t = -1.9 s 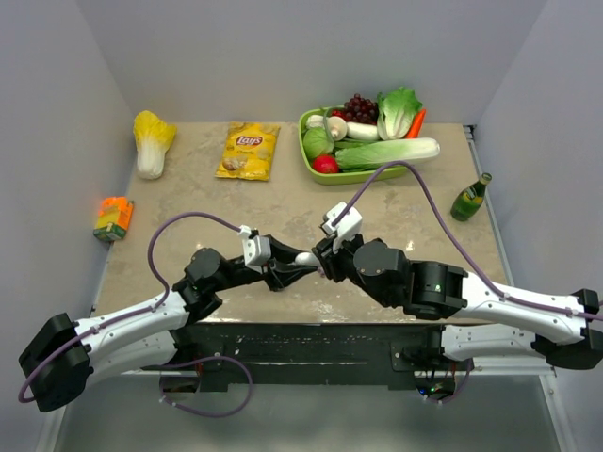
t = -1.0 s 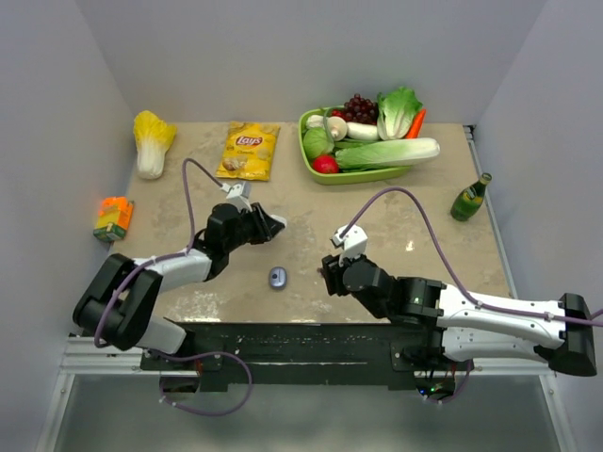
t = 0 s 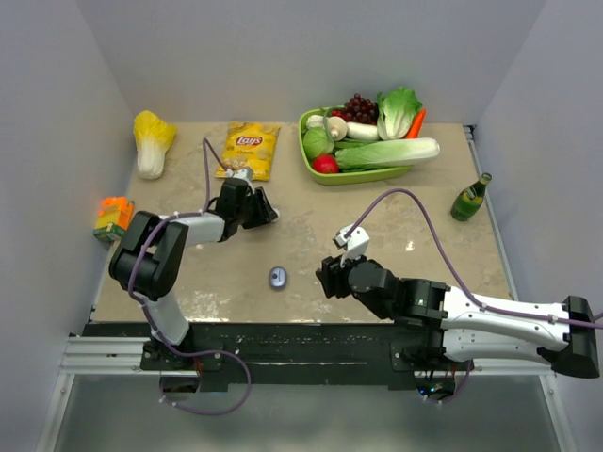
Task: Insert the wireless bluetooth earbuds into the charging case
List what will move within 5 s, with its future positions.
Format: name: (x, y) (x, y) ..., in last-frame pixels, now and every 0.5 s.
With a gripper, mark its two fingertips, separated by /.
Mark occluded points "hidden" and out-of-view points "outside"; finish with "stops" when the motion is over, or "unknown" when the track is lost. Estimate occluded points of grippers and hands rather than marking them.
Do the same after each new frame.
robot's left gripper: (263, 219)/(276, 215) (229, 226)/(257, 217) (254, 254)/(278, 250) (234, 264)/(256, 257) (223, 270)/(250, 260) (227, 270)/(254, 261) (232, 268)/(257, 257) (255, 275)/(264, 272) (268, 289)/(269, 289) (265, 278)/(265, 278) (266, 275)/(266, 275)
robot's right gripper: (316, 272)/(332, 263) (318, 271)/(337, 261) (311, 283)/(325, 274) (289, 300)/(289, 300) (276, 291)/(276, 291) (284, 278)/(284, 278) (282, 270)/(309, 255) (300, 273)/(322, 261) (310, 270)/(328, 261) (314, 271)/(334, 261) (316, 272)/(337, 262)

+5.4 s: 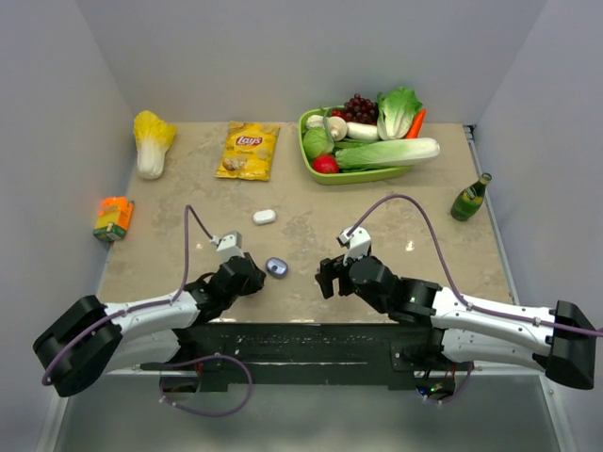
purple charging case: (276, 267) (276, 267) hidden hidden hidden hidden hidden hidden (294, 273) (295, 270) (296, 268)
robot's left gripper: (257, 275)/(264, 273) (258, 258)/(288, 262) (267, 245)/(292, 264) (267, 257)/(291, 275) (267, 260)/(290, 275) (263, 259)/(287, 273) (265, 260)/(284, 272) (273, 247)/(292, 258) (291, 258)/(305, 280) (295, 258)/(308, 281) (296, 256)/(309, 281)
robot's right gripper: (317, 275)/(342, 263) (318, 274)/(345, 260) (315, 279)/(340, 263) (316, 277)/(341, 261) (316, 277)/(341, 261) (316, 277)/(341, 261) (317, 278)/(342, 261) (314, 271)/(342, 256) (301, 262)/(329, 246) (295, 270)/(321, 253) (293, 271)/(319, 254)

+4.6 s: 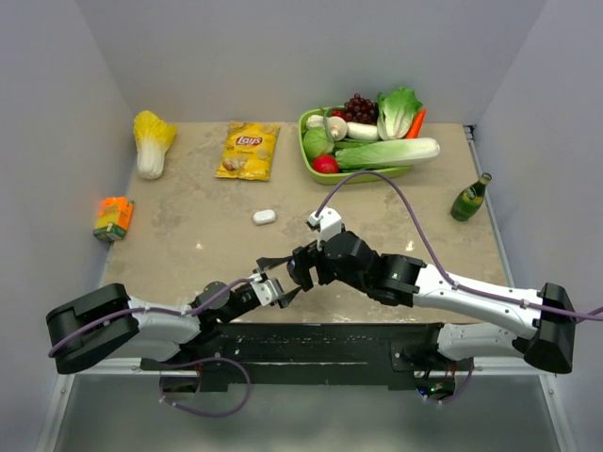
purple charging case: (296, 269) (296, 267) (297, 267) (298, 267) (298, 266) (299, 266) (301, 265) (311, 256) (321, 253) (321, 261) hidden
robot's left gripper: (296, 257)/(309, 281) (295, 255)/(309, 280) (294, 254)/(308, 278) (293, 254)/(308, 278) (294, 254)/(308, 278) (294, 254)/(308, 278) (294, 253)/(309, 277) (285, 238)/(311, 266) (292, 238)/(315, 268) (308, 256)/(323, 289) (313, 249)/(325, 279)
robot's right gripper: (294, 270)/(320, 253) (293, 271)/(319, 254) (297, 266)/(323, 250) (304, 257)/(330, 243) (299, 259)/(315, 249) (300, 258)/(310, 252) (306, 256)/(306, 255) (320, 238)/(320, 237) (322, 247)/(322, 246) (330, 245)/(330, 244) (328, 249)/(329, 248)

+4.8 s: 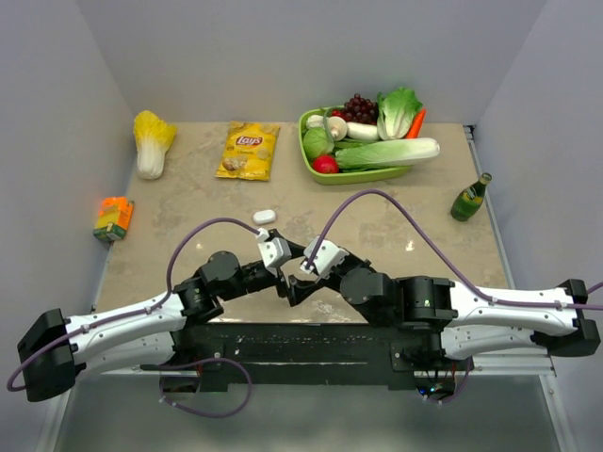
purple charging case: hidden hidden hidden hidden hidden (294, 263) (294, 267) (294, 274) stops
robot's left gripper: (312, 251)/(325, 282) (319, 253)/(328, 282) (324, 254)/(331, 280) (326, 259)/(330, 275) (328, 262)/(331, 274) (312, 264)/(316, 275) (300, 272)/(304, 283) (302, 277)/(304, 288) (295, 275)/(297, 289) (291, 273)/(294, 287) (296, 275)/(298, 288)
robot's right gripper: (327, 250)/(327, 249) (328, 248)/(329, 247) (326, 249)/(326, 248) (324, 248)/(325, 248) (325, 249)/(326, 248) (351, 223)/(374, 213) (338, 254)/(361, 247) (348, 261)/(366, 259) (346, 257)/(365, 257) (352, 265)/(366, 265) (350, 271)/(362, 271)

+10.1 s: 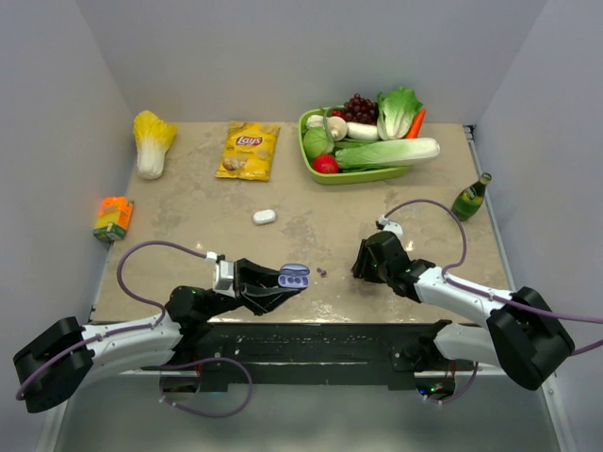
purple charging case: (293, 275) (292, 274) (290, 273) (287, 272) (287, 272) (287, 272) (287, 269) (286, 255) (296, 271) (305, 270) (308, 278)
purple earbud: (321, 272) hidden hidden hidden hidden hidden hidden (332, 224) (324, 260) (318, 286) (311, 296)
robot's left gripper: (298, 276)/(300, 289) (298, 276)/(299, 288) (296, 273)/(298, 286) (292, 272)/(294, 284) (292, 271)/(294, 284) (292, 271)/(294, 284) (292, 269)/(295, 282) (289, 255)/(294, 265) (297, 267)/(297, 280) (310, 277)/(307, 289) (310, 280)/(307, 292)
robot's right gripper: (353, 268)/(366, 270) (352, 260)/(366, 262) (314, 260)/(328, 254) (315, 267)/(325, 262) (316, 269)/(323, 265) (318, 269)/(322, 266) (325, 260)/(325, 260) (334, 221)/(334, 221) (331, 264)/(332, 264) (319, 284)/(319, 284) (314, 291)/(314, 291)

